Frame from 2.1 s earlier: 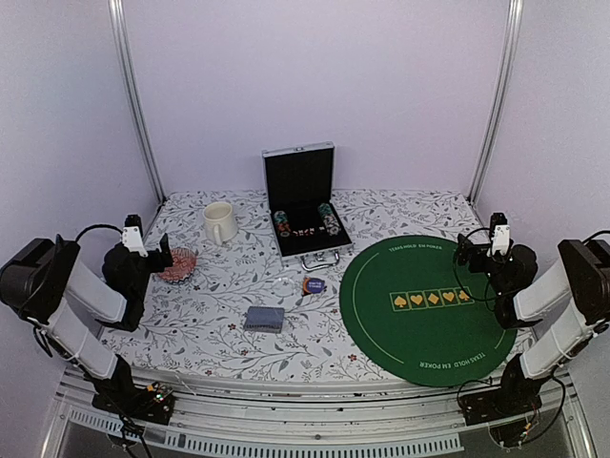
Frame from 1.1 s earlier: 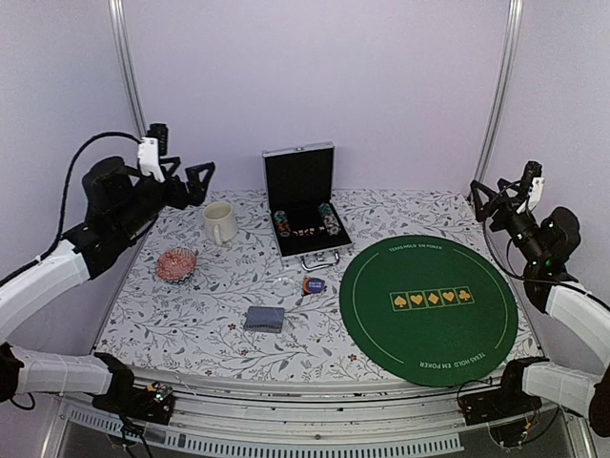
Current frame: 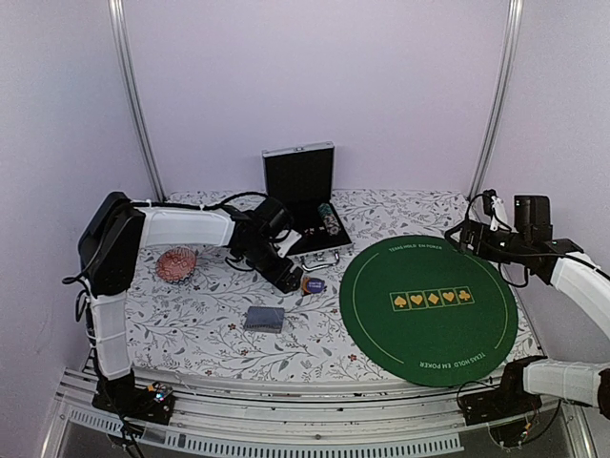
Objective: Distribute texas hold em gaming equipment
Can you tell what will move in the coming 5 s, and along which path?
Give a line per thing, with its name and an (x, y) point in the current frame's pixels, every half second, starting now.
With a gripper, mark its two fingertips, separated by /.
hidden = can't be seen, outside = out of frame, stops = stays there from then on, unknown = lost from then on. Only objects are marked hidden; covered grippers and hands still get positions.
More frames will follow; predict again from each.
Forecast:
clear round dealer button: hidden hidden hidden hidden hidden (289, 214) (294, 216) (304, 217) (354, 218) (432, 254) (427, 257)
robot's left gripper: (270, 269)/(296, 288) (266, 278)/(290, 295) (273, 281)/(291, 296) (275, 283)/(290, 295) (274, 245)/(289, 260) (279, 205)/(294, 226) (286, 202)/(300, 227) (288, 205)/(301, 231) (282, 202)/(304, 243) (279, 218)/(302, 254) (274, 233)/(296, 267)
robot's right gripper: (446, 234)/(472, 242) (431, 237)/(458, 243) (414, 239)/(444, 240) (412, 239)/(442, 240) (390, 211)/(412, 219) (332, 202)/(350, 209) (314, 200)/(327, 206) (300, 211)/(303, 212) (379, 211)/(381, 212) (434, 250)/(435, 252) (430, 247)/(442, 259)

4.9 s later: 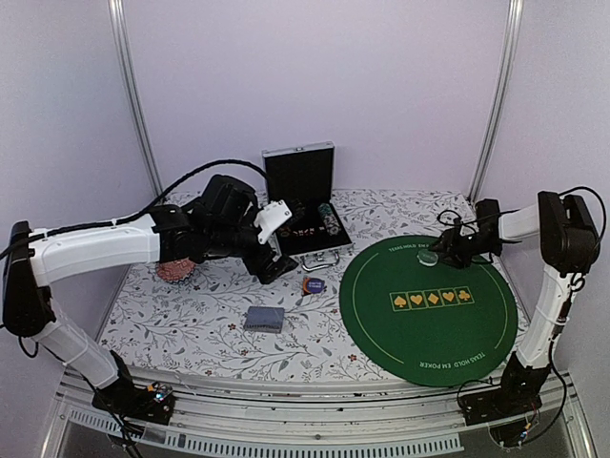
robot's left gripper: (274, 231)/(295, 265) (293, 263)/(310, 293) (308, 278)/(322, 302) (309, 275)/(321, 295) (304, 272)/(318, 293) (297, 267)/(311, 286) (291, 271)/(306, 282) (293, 278)/(305, 286) (290, 281)/(302, 289) (280, 268)/(292, 276) (281, 274)/(292, 277)
robot's right gripper: (429, 248)/(439, 259) (430, 229)/(459, 240) (397, 244)/(427, 248) (395, 252)/(426, 255) (394, 254)/(424, 257) (393, 257)/(423, 259) (380, 257)/(407, 261) (335, 259)/(348, 268) (324, 252)/(336, 263) (326, 255)/(339, 266) (320, 266)/(330, 273)

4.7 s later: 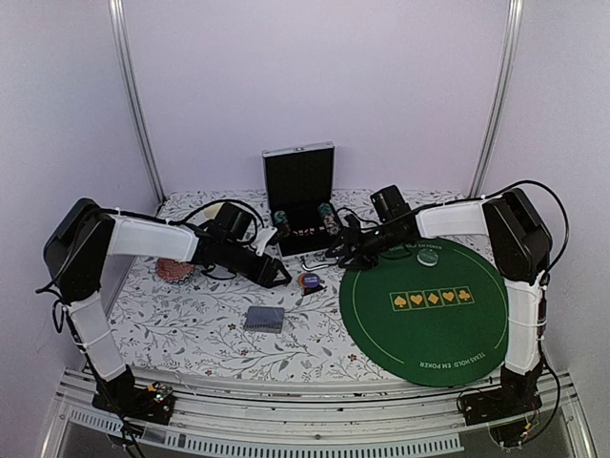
purple small blind button: (311, 281) (311, 281) (311, 281) (310, 281) (311, 281) (318, 270) (347, 246) (392, 252) (408, 281) (396, 288) (386, 294)
robot's left gripper: (276, 273)/(289, 279) (281, 277)/(291, 278) (290, 280)/(298, 280) (293, 282)/(300, 281) (294, 282)/(300, 282) (293, 282)/(300, 282) (286, 270)/(294, 271) (282, 262)/(290, 264) (285, 275)/(295, 279) (290, 269)/(301, 273) (295, 277)/(315, 285)
robot's right gripper: (326, 256)/(338, 266) (319, 270)/(327, 277) (317, 274)/(322, 279) (315, 276)/(317, 277) (316, 278)/(317, 279) (322, 269)/(322, 269) (357, 226)/(358, 226) (407, 238)/(407, 238) (418, 279)/(418, 279) (400, 281)/(400, 281) (392, 283)/(393, 283)

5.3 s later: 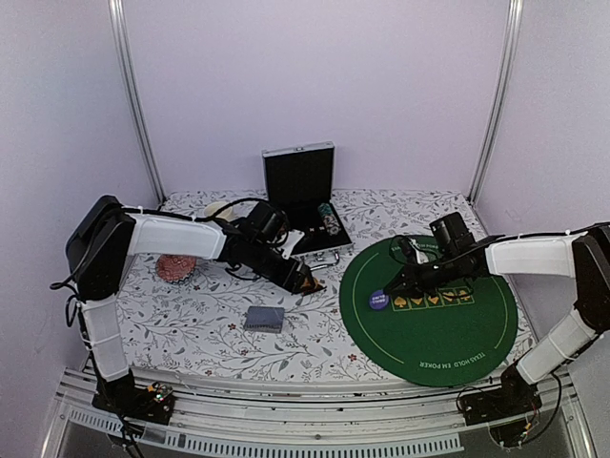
purple small blind button: (379, 300) (373, 311) stops
orange big blind button: (308, 283) (308, 283) hidden hidden (308, 283) (308, 283) (310, 276) (318, 255) (322, 255) (347, 270) (423, 335)
robot's left gripper: (292, 277)/(314, 288) (290, 283)/(314, 296) (294, 284)/(317, 297) (297, 281)/(319, 294) (302, 280)/(315, 290) (304, 281)/(315, 289) (303, 271)/(313, 282) (316, 249)/(324, 265) (316, 249)/(324, 265) (310, 239)/(327, 270) (306, 235)/(325, 267)
robot's right gripper: (385, 292)/(386, 292) (378, 308)/(379, 308) (379, 305)/(384, 307) (377, 288)/(391, 293) (379, 290)/(393, 296) (379, 290)/(393, 295) (367, 269)/(380, 274) (328, 248)/(339, 255) (323, 251)/(326, 253) (359, 259)/(360, 260) (431, 331)/(432, 332)

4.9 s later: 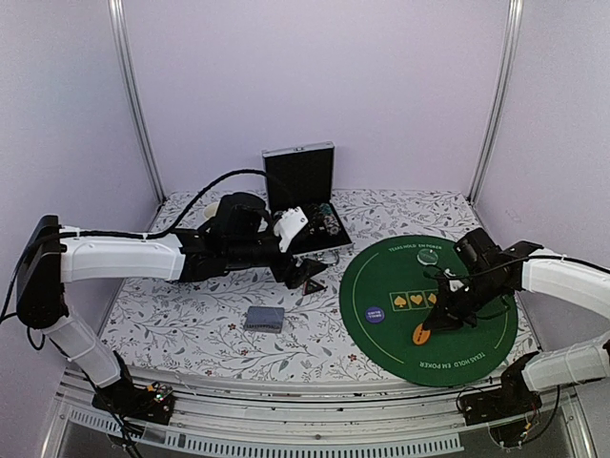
orange big blind button: (421, 333) (440, 350) (443, 355) stops
robot's left gripper: (306, 235)/(325, 267) (300, 237)/(320, 270) (291, 228)/(314, 261) (267, 188)/(292, 206) (273, 215)/(290, 230) (275, 219)/(287, 234) (279, 221)/(289, 233) (278, 224)/(288, 237) (277, 227)/(288, 242) (278, 221)/(290, 236) (276, 225)/(286, 237)
robot's right gripper: (425, 327)/(426, 328) (440, 343)/(447, 345) (438, 302)/(471, 309) (412, 249)/(446, 255) (410, 263)/(443, 265) (409, 263)/(441, 265) (409, 264)/(440, 266) (408, 265)/(439, 267) (407, 266)/(438, 269) stops

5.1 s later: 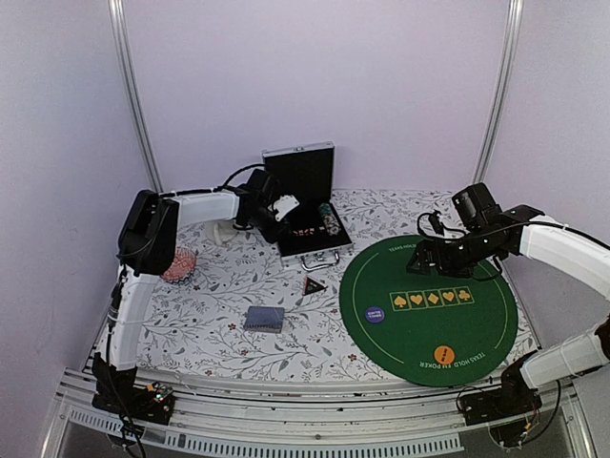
small stack of red poker chips: hidden hidden hidden hidden (283, 229) (284, 218) (287, 205) (319, 229) (339, 241) (345, 265) (350, 279)
robot's left gripper: (277, 226)/(285, 237) (279, 228)/(286, 237) (279, 230)/(287, 242) (280, 231)/(285, 238) (280, 231)/(285, 238) (280, 222)/(285, 228) (280, 203)/(287, 207) (328, 238)/(333, 235) (335, 240)/(340, 235) (340, 281)/(346, 277) (346, 285)/(352, 281)
robot's right gripper: (407, 269)/(438, 273) (408, 272)/(439, 275) (408, 272)/(439, 275) (409, 269)/(440, 273) (409, 268)/(440, 272) (409, 264)/(440, 268) (408, 255)/(439, 258) (381, 246)/(406, 230) (342, 252)/(356, 216) (365, 284)/(381, 250) (372, 293)/(390, 261)

